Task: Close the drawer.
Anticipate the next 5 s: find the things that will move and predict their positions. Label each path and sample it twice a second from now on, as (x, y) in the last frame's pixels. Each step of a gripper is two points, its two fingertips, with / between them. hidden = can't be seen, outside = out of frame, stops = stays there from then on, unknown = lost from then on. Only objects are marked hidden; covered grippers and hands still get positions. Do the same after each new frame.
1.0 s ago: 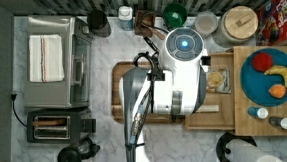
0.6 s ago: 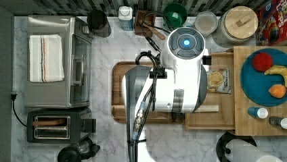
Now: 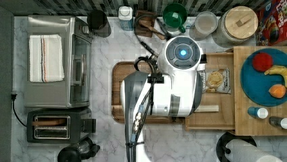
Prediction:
wooden drawer with black handle: (212, 91) (212, 91) (212, 91) (212, 91) (212, 91) (212, 91) (212, 91) (214, 91) (219, 91) (238, 91) (250, 91)
bag of potato chips: (211, 81) (211, 81) (211, 81) (211, 81) (211, 81) (211, 81) (211, 81) (213, 81) (218, 81) hidden hidden
pale rectangular stick: (206, 108) (206, 108) (206, 108) (206, 108) (206, 108) (206, 108) (206, 108) (208, 108) (213, 108) hidden hidden
gripper: (171, 74)/(161, 67) (168, 83)/(147, 80) (166, 81)/(152, 82) (158, 75)/(155, 75) (156, 80)/(152, 81) (159, 94)/(156, 95) (164, 92)/(161, 93) (172, 89)/(169, 89) (178, 88)/(175, 89) (194, 87)/(191, 88) (212, 86)/(209, 87)

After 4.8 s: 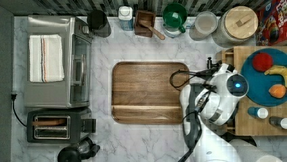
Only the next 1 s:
wooden drawer with black handle: (248, 91) (253, 91) (258, 91)
gripper: (206, 86)/(202, 87) (216, 85)/(213, 86) (216, 85)/(213, 86)

